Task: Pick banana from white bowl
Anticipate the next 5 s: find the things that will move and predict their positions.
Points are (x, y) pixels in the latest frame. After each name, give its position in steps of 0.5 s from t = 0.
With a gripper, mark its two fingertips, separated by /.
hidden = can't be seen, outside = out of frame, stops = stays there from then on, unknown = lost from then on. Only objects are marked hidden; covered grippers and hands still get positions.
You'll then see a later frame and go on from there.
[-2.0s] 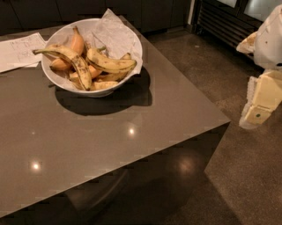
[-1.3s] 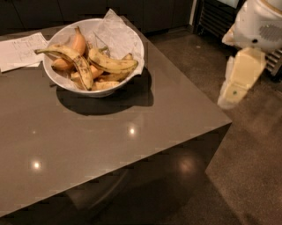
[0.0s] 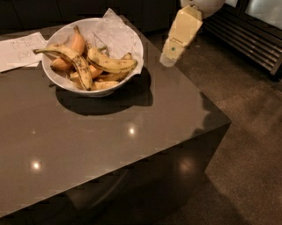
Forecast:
robot gripper: (166, 64)/(184, 11) (152, 62)/(171, 11) (137, 60)/(158, 11) (136, 58)/(158, 11) (129, 54)/(156, 15) (128, 53)/(156, 15) (121, 50)/(154, 16) (112, 49)/(147, 20) (101, 56)/(133, 25) (93, 63)/(124, 32) (90, 69)/(120, 39)

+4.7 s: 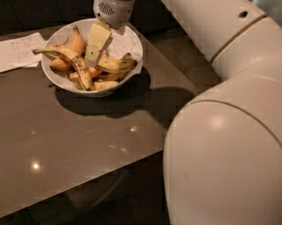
curved yellow banana: (110, 63) (110, 63) (110, 63) (109, 63) (108, 63) (108, 61) (107, 60) (112, 55) (117, 50) (120, 46) (126, 44)
long brown-spotted banana: (71, 59) (71, 59) (71, 59) (68, 61) (59, 70) (57, 69) (53, 69) stops
robot gripper: (90, 65)/(121, 34) (90, 71)/(119, 42) (91, 77)/(119, 49) (92, 82)/(118, 56) (97, 84)/(116, 60) (106, 75)/(113, 59) (105, 75)/(111, 59) (109, 72)/(116, 55) (113, 67)/(121, 50) (116, 63)/(124, 46) (121, 61)/(129, 44)

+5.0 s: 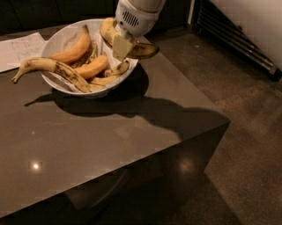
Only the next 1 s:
curved yellow banana: (126, 44) (134, 53) (135, 62)
robot gripper: (121, 61)/(129, 44) (125, 70)/(135, 53) (126, 79)/(136, 61)

